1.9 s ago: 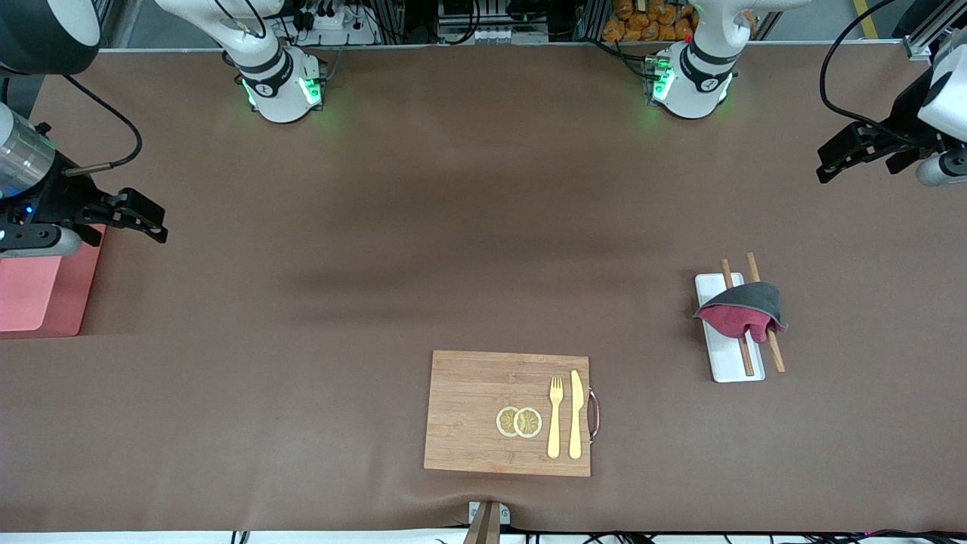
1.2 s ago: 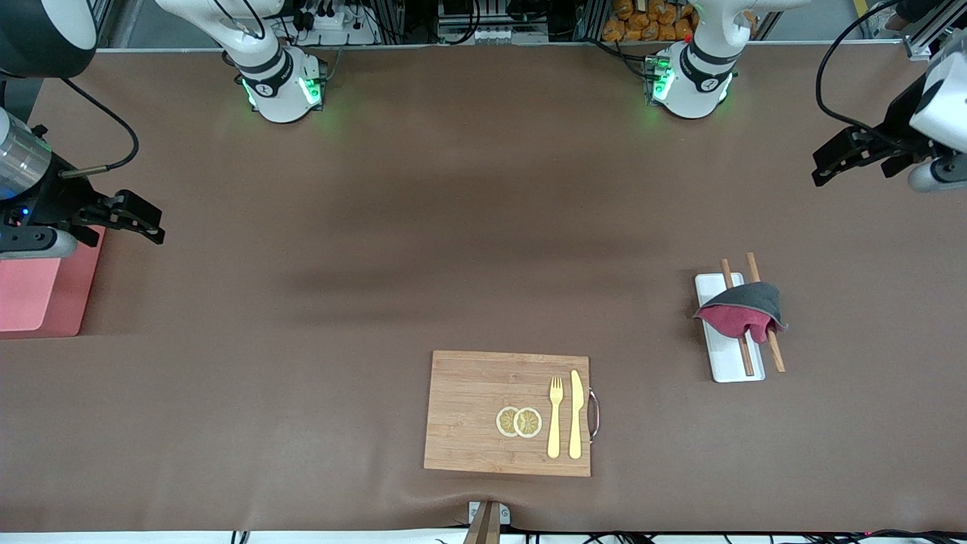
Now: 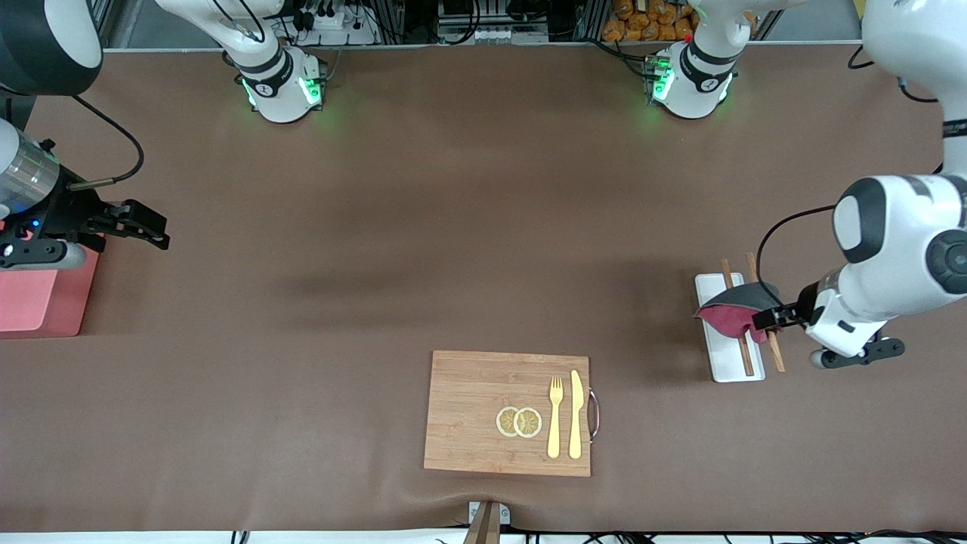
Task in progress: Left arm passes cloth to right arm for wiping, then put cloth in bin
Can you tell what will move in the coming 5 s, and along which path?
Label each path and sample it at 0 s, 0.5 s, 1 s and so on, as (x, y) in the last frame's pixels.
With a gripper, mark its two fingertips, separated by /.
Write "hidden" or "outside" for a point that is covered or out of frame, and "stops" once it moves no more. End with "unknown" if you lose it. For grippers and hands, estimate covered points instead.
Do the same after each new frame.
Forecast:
pink and grey cloth: (742, 310) (742, 310) (742, 310) (740, 310) (736, 311) (681, 305) (596, 287) (501, 269) (427, 253) (396, 246) (394, 246)
robot's left gripper: (759, 325)/(805, 316) (744, 333)/(788, 325) (744, 331)/(786, 323) (754, 324)/(766, 322) (760, 319)/(762, 319) (706, 307)/(708, 307) (621, 286)/(622, 286) (524, 273)/(526, 272) (446, 244)/(448, 243) (414, 237)/(416, 236) (408, 236)/(409, 235)
robot's right gripper: (105, 246)/(164, 243) (105, 246)/(164, 244) (105, 246)/(164, 244) (105, 246)/(164, 244) (107, 244)/(165, 242) (151, 212)/(198, 223) (253, 169)/(293, 199) (327, 154)/(360, 191) (371, 181)/(395, 226) (370, 226)/(386, 273) (397, 234)/(407, 258)

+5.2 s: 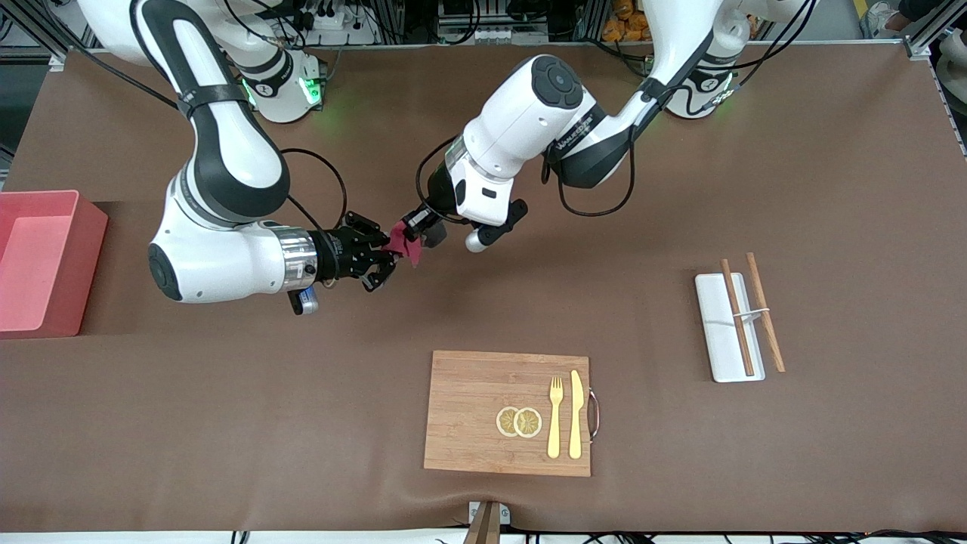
pink and grey cloth: (396, 246) (397, 258) (321, 290) (234, 307) (226, 307) (202, 310) (128, 322) (218, 310) (289, 301) stops
robot's left gripper: (408, 236)/(409, 235) (399, 243)/(416, 230) (433, 247)/(466, 220) (548, 243)/(589, 216) (630, 239)/(677, 212) (692, 240)/(744, 217) (750, 219)/(810, 206) (801, 211)/(865, 199) (828, 209)/(893, 200) (833, 199)/(899, 191) (818, 193)/(884, 188)
robot's right gripper: (401, 240)/(406, 251) (391, 252)/(392, 254) (309, 294)/(311, 296) (222, 313)/(225, 313) (210, 311)/(212, 311) (175, 317)/(177, 317) (107, 330)/(110, 330) (196, 327)/(198, 327) (298, 302)/(300, 303) (390, 271)/(392, 272) (275, 306)/(277, 307)

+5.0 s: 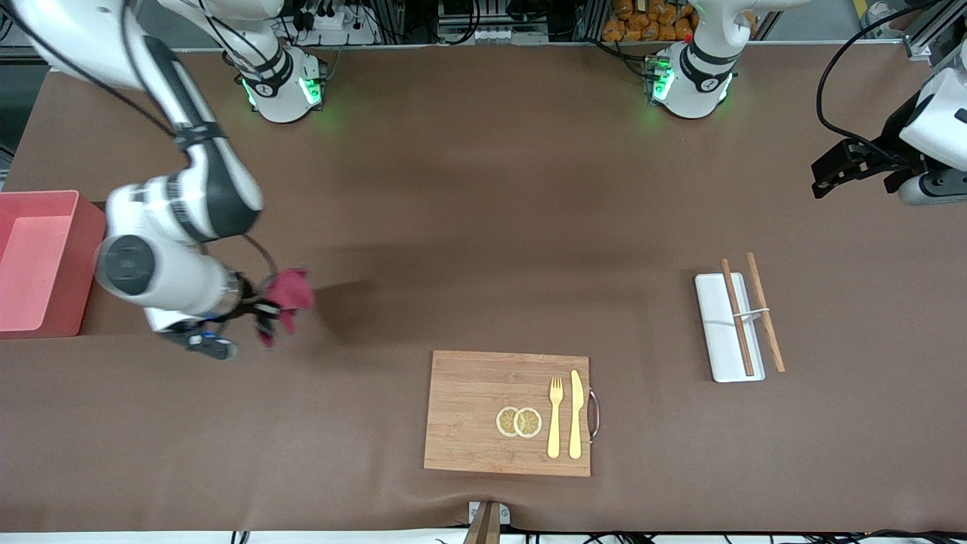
pink and grey cloth: (283, 301) (122, 271) (22, 258) (33, 272) (39, 281) (39, 281) hidden hidden hidden hidden (39, 281)
robot's right gripper: (267, 307)/(269, 307) (93, 288)/(95, 288) outside (5, 289)/(19, 286) outside/(14, 282) outside/(40, 287) (77, 311)/(122, 302) (161, 296)/(210, 297) (153, 288)/(205, 289) (138, 294)/(191, 293) (40, 275)/(100, 269)

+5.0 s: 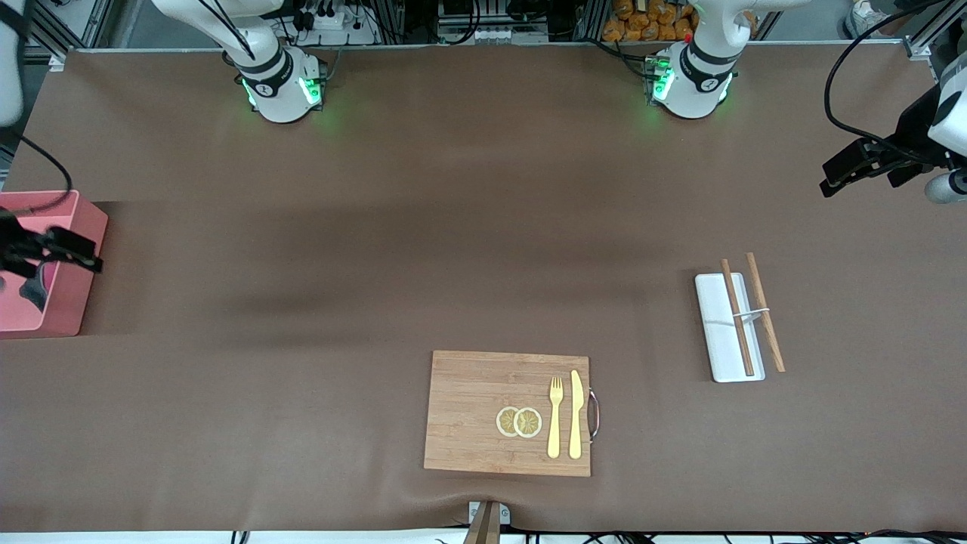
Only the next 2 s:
robot's right gripper: (37, 271)/(97, 266) (22, 231)/(85, 227) (33, 226)/(92, 228) (34, 226)/(93, 228) unknown

